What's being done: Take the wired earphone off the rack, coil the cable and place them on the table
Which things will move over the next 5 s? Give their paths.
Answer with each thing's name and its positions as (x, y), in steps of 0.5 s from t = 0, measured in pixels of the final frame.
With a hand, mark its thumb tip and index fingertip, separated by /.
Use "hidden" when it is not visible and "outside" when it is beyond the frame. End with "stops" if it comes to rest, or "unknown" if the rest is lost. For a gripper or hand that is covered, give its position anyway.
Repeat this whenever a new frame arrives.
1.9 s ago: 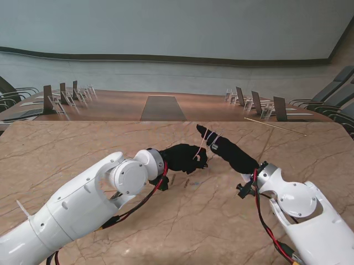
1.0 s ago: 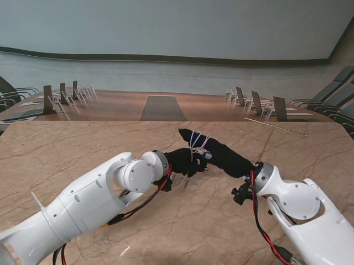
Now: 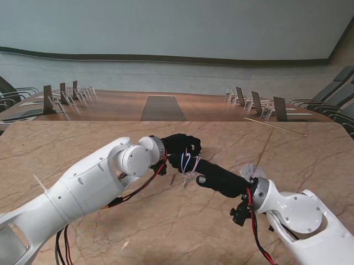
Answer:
pink and blue wired earphone: (190, 166) (190, 167) (191, 167) (193, 162) (195, 158) (201, 151) (205, 148) (208, 149) (212, 149) (209, 149) (200, 149)
left hand: (199, 154)/(200, 149) (196, 147)/(196, 142) (193, 142)/(193, 138) (195, 145)/(195, 141) (197, 149)/(196, 144) (196, 153)/(196, 150) (200, 154)/(199, 151) (197, 154)/(196, 151) (194, 156)/(193, 151) (203, 167)/(202, 162) (207, 175)/(207, 170)
right hand: (200, 179)/(169, 158) (197, 181)/(172, 164) (196, 180)/(176, 166) (198, 170)/(183, 158) (200, 161)/(190, 150) (207, 148)/(196, 134) (212, 147)/(199, 128) (215, 149)/(203, 130) (219, 152)/(208, 133) (212, 150)/(200, 130) (204, 152)/(186, 130)

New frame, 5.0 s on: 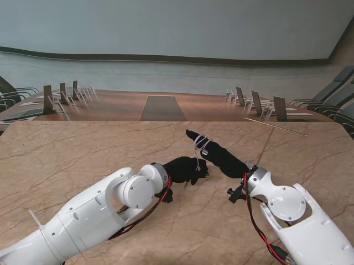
pink and blue wired earphone: (201, 149) (193, 150) (192, 151) (201, 143) (210, 141) (210, 147) (212, 157) (204, 162) (205, 160) (206, 158) (206, 157)
left hand: (207, 175)/(207, 170) (207, 178)/(206, 173) (206, 179)/(202, 173) (194, 181)/(192, 171) (184, 181)/(182, 169) (176, 177)/(174, 164) (177, 172)/(175, 159) (188, 165)/(187, 151) (193, 162)/(192, 150) (197, 161)/(196, 150) (200, 159)/(200, 145)
right hand: (204, 152)/(186, 130) (199, 157)/(176, 133) (203, 159)/(175, 131) (213, 151)/(186, 122) (221, 149)/(195, 117) (221, 154)/(200, 126) (217, 162)/(199, 138) (211, 164)/(196, 144) (212, 160)/(197, 141) (212, 158)/(199, 139) (211, 156)/(198, 137)

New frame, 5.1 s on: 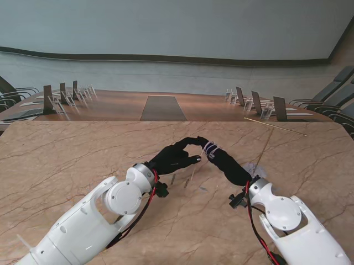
pink and blue wired earphone: (206, 156) (206, 151) (206, 148) (206, 146) (206, 145) (205, 144) (206, 145) (203, 144) (200, 144) (198, 145) (196, 148)
left hand: (200, 158)/(201, 144) (203, 153)/(202, 140) (205, 152)/(203, 139) (208, 152)/(203, 138) (209, 152)/(204, 138) (208, 150)/(206, 139) (207, 151)/(206, 141) (203, 150)/(203, 140) (199, 148)/(200, 139) (195, 148)/(197, 140) (192, 148)/(194, 142)
right hand: (211, 156)/(198, 137) (209, 151)/(197, 132) (208, 148)/(196, 129) (207, 145)/(194, 126) (207, 143)/(194, 125) (205, 144)/(192, 125) (206, 146)/(193, 128) (204, 147)/(191, 129) (202, 147)/(188, 130) (200, 150)/(188, 135) (198, 156)/(190, 143)

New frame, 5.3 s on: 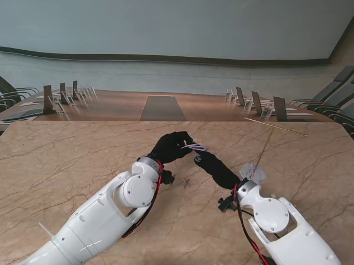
pink and blue wired earphone: (195, 150) (194, 150) (193, 148) (194, 150) (191, 153) (194, 158) (199, 165) (201, 174) (201, 179) (198, 178) (202, 178)
left hand: (190, 149)/(192, 142) (188, 147)/(190, 141) (186, 144)/(189, 138) (185, 145)/(188, 138) (185, 146)/(189, 141) (187, 150)/(191, 145) (192, 157)/(196, 153) (197, 166)/(202, 163) (199, 171)/(205, 168) (197, 170)/(203, 168) (200, 167)/(206, 164)
right hand: (197, 158)/(191, 147) (197, 161)/(192, 150) (198, 164)/(190, 152) (206, 171)/(195, 161) (216, 172)/(205, 162) (222, 166)/(212, 157) (220, 162)/(212, 153) (213, 160)/(207, 151) (208, 160)/(203, 150) (205, 163)/(199, 153) (204, 166)/(196, 157)

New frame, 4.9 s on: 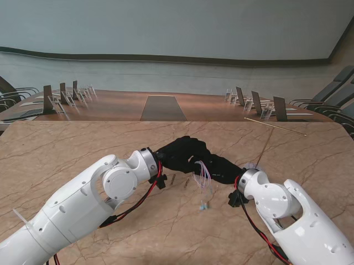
left hand: (200, 167)/(206, 164) (200, 167)/(206, 164) (201, 168)/(208, 166) (203, 167)/(209, 164) (204, 166)/(211, 163) (204, 167)/(210, 164) (201, 166)/(208, 163) (199, 167)/(205, 165) (197, 171)/(203, 169) (196, 174)/(202, 171) (194, 174)/(200, 171)
right hand: (204, 165)/(195, 156) (207, 168)/(199, 158) (211, 173)/(202, 161) (207, 178)/(203, 166) (200, 181)/(202, 170) (201, 180)/(203, 169) (208, 176)/(205, 165) (211, 176)/(205, 166) (215, 172)/(211, 168) (216, 168)/(212, 165) (215, 171)/(212, 169)

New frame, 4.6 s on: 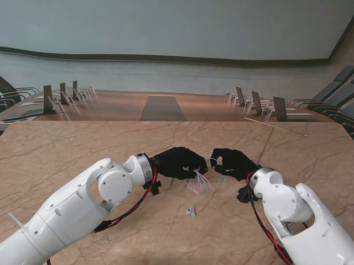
left hand: (196, 174)/(202, 172) (194, 174)/(200, 171) (191, 173)/(197, 170) (189, 172)/(195, 169) (189, 172)/(195, 169) (188, 172)/(194, 169) (189, 173)/(195, 171) (191, 178)/(197, 176) (194, 180)/(200, 177) (193, 177)/(199, 174) (192, 172)/(198, 169)
right hand: (216, 168)/(212, 165) (215, 172)/(211, 170) (215, 176)/(211, 176) (215, 181)/(210, 181) (216, 180)/(212, 178) (211, 175)/(207, 174) (212, 167)/(208, 165) (212, 162)/(208, 160) (209, 160)/(206, 158) (208, 161)/(204, 159) (206, 164)/(202, 161)

